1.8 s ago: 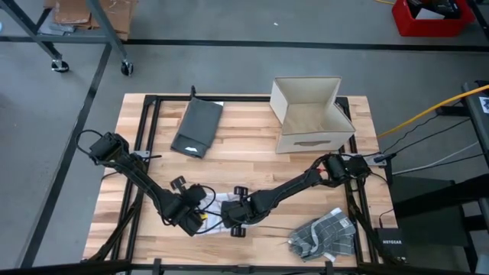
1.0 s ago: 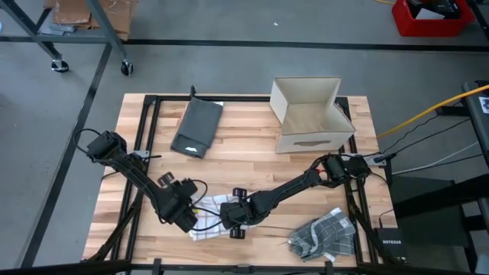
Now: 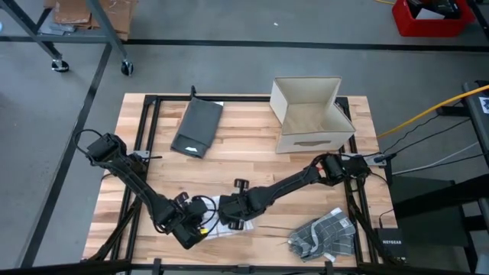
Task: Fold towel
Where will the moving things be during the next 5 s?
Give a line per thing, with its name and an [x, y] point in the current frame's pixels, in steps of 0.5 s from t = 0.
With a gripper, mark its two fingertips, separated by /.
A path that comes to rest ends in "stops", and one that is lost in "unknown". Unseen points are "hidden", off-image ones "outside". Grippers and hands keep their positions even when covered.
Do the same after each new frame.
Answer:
robot's left gripper: [203, 216]/[204, 216] [196, 219]/[196, 219] [198, 217]/[198, 217] [207, 228]/[207, 228] [205, 232]/[205, 232] [202, 233]/[202, 233] [203, 230]/[204, 230] [201, 216]/[201, 223] [205, 193]/[208, 204] [208, 186]/[210, 197] [201, 195]/[203, 204]
robot's right gripper: [232, 203]/[232, 202] [240, 200]/[240, 199] [230, 201]/[230, 200] [235, 222]/[235, 221] [244, 223]/[244, 222] [244, 222]/[244, 221] [240, 212]/[240, 211] [246, 241]/[247, 240] [241, 253]/[245, 247] stops

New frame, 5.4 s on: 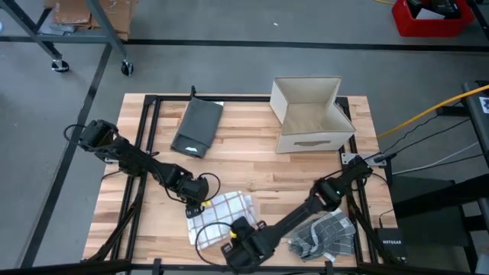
white checked towel: [221, 218] [216, 216] [212, 213] [207, 210] stops
robot's left gripper: [195, 199]/[197, 208] [186, 211]/[188, 220] [183, 208]/[185, 217] [176, 205]/[177, 214] [180, 198]/[181, 207] [176, 194]/[174, 202] [179, 190]/[178, 199] [180, 189]/[179, 198] [183, 181]/[184, 189] [183, 181]/[188, 187] [187, 183]/[193, 189]
robot's right gripper: [237, 238]/[242, 235] [233, 213]/[238, 210] [231, 200]/[236, 196] [237, 211]/[242, 207] [246, 193]/[250, 187] [255, 199]/[259, 193] [275, 156]/[279, 148] [308, 136]/[313, 131] [277, 167]/[280, 165] [253, 190]/[256, 190] [233, 208]/[237, 208]

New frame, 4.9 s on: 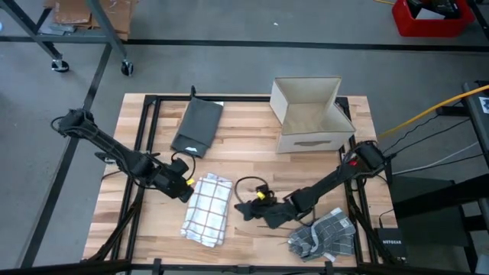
white checked towel: [207, 210] [207, 210] [207, 210] [208, 211] [209, 213] [209, 213] [207, 197] [206, 182] [202, 144] [196, 128] [194, 128]
robot's left gripper: [186, 183]/[192, 189] [191, 183]/[198, 189] [193, 184]/[200, 189] [198, 189]/[205, 194] [200, 192]/[207, 197] [202, 193]/[205, 197] [204, 189]/[205, 189] [201, 168]/[201, 168] [192, 138]/[193, 138] [187, 115]/[187, 115] [187, 109]/[187, 109]
robot's right gripper: [235, 205]/[238, 205] [227, 218]/[231, 218] [227, 222]/[231, 223] [227, 220]/[231, 221] [227, 214]/[231, 215] [225, 209]/[229, 209] [222, 195]/[223, 195] [212, 174]/[212, 174] [202, 138]/[203, 138] [199, 126]/[199, 126] [202, 121]/[203, 121]

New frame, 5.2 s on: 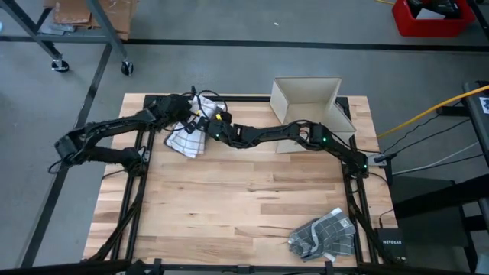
robot's left gripper: [188, 110]/[189, 112] [191, 105]/[196, 110] [185, 100]/[189, 104] [182, 124]/[184, 126] [186, 131]/[186, 131] [180, 130]/[181, 130] [186, 129]/[186, 129] [191, 140]/[191, 140] [189, 150]/[189, 150] [191, 145]/[191, 145] [191, 142]/[191, 142]
robot's right gripper: [204, 121]/[204, 121] [201, 125]/[207, 127] [194, 137]/[201, 136] [191, 128]/[198, 127] [208, 135]/[215, 135] [201, 129]/[207, 130] [202, 125]/[209, 127] [203, 123]/[209, 125] [208, 121]/[215, 123] [206, 115]/[213, 115] [197, 121]/[203, 116]

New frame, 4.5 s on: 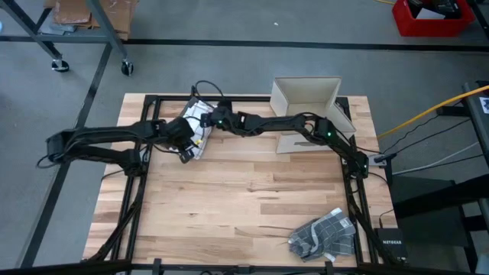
robot's left gripper: [191, 145]/[191, 145] [191, 142]/[191, 142] [191, 159]/[191, 159] [209, 178]/[209, 178] [222, 192]/[222, 192] [227, 193]/[227, 193] stops
robot's right gripper: [206, 115]/[213, 115] [197, 121]/[203, 116] [223, 161]/[228, 152] [264, 199]/[269, 189] [285, 228]/[294, 222] [311, 245]/[322, 244] [307, 247]/[318, 245] [315, 243]/[323, 242] [315, 242]/[316, 242] [315, 245]/[323, 243] [314, 245]/[314, 245]

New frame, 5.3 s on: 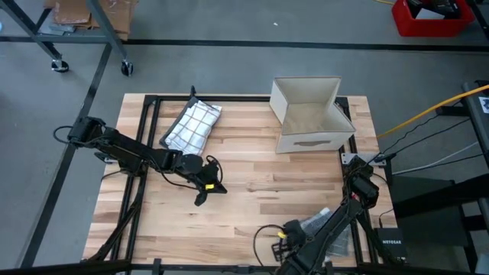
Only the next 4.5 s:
gray checked towel: [318, 235] [279, 212] [249, 167] [242, 146] [248, 160] [243, 161] [243, 159] [241, 150] [238, 143] [238, 145]
robot's left gripper: [226, 193]/[226, 193] [211, 179]/[211, 179] [188, 169]/[188, 169] [200, 147]/[200, 147] [207, 139]/[207, 139] [209, 146]/[209, 149] [201, 171]/[200, 177] [204, 181]/[204, 190] [219, 193]/[219, 202] [224, 196]/[226, 203]
robot's right gripper: [296, 239]/[296, 239] [263, 199]/[263, 199] [256, 144]/[256, 143] [258, 117]/[258, 117] [248, 131]/[249, 131] [250, 133]/[250, 133] [250, 133]/[250, 133] [253, 109]/[253, 108] [247, 101]/[247, 101] [245, 105]/[245, 105]

